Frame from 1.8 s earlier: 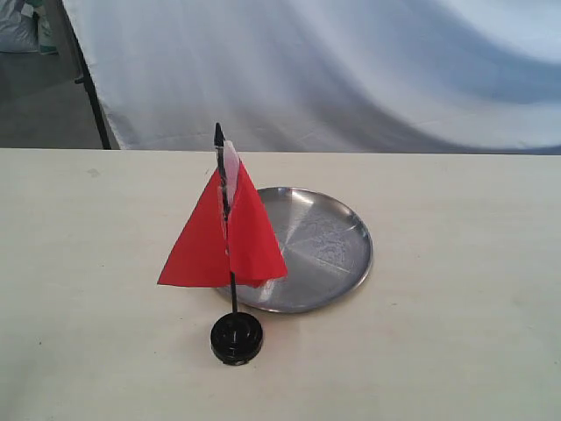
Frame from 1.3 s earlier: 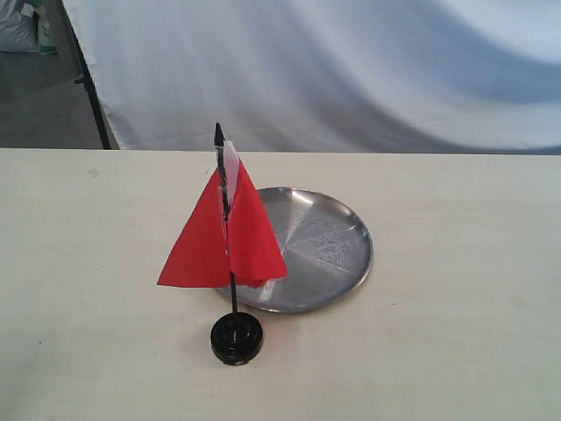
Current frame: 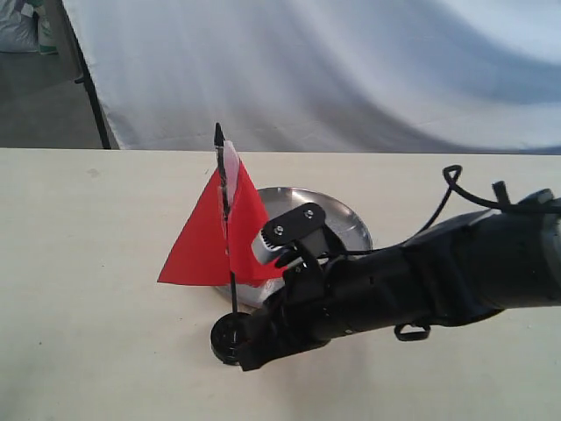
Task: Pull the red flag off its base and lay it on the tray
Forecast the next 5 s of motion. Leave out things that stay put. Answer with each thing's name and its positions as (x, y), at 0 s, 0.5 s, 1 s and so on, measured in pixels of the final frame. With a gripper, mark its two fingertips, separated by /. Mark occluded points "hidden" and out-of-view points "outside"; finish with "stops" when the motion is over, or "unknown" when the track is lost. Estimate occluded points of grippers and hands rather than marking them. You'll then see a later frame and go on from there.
red flag on black pole: (225, 232) (220, 234) (238, 221) (243, 132) (320, 180) (307, 232) (275, 230) stops
robot's right gripper: (248, 332)/(251, 330) (203, 317)/(242, 294) (217, 301)/(220, 300) (209, 188)/(212, 187) (259, 235)/(262, 235) (245, 244)/(274, 249) (221, 212)/(222, 212) (192, 163)/(192, 163) (297, 89)/(297, 89) (435, 186)/(435, 186) outside

